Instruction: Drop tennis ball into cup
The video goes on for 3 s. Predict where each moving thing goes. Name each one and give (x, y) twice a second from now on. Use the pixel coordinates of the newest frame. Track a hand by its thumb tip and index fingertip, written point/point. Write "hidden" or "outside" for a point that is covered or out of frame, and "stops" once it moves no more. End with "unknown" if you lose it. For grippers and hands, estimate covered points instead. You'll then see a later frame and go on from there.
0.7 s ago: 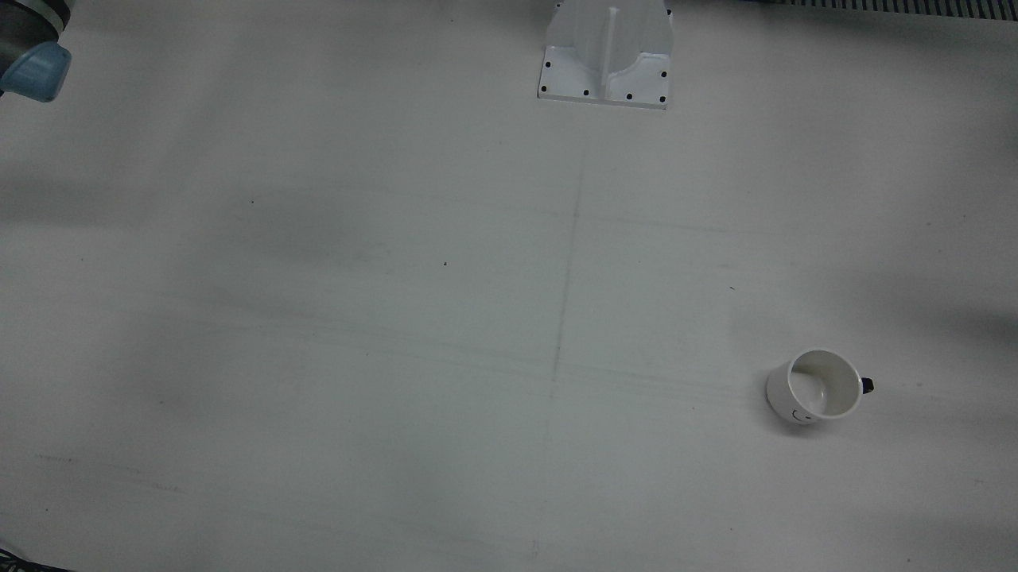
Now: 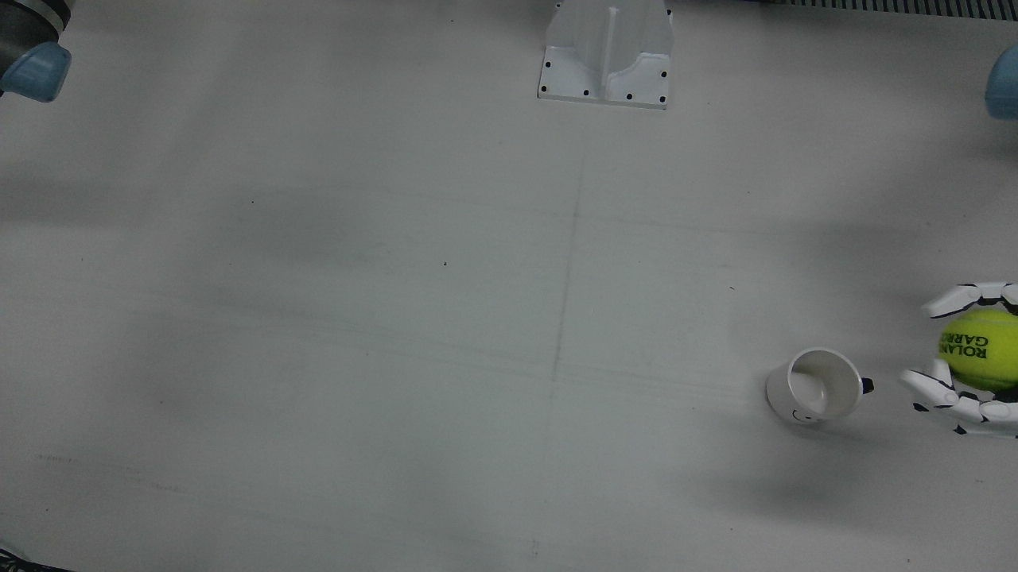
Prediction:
yellow tennis ball: (983, 350) (940, 351) (898, 353) (858, 356) (842, 369) (826, 383) (813, 394)
robot hand: (927, 310)/(903, 377) (891, 316)/(860, 379) (855, 322)/(817, 382) (824, 328)/(781, 388) (841, 331)/(815, 430) (858, 335)/(850, 471) (872, 338)/(878, 505)

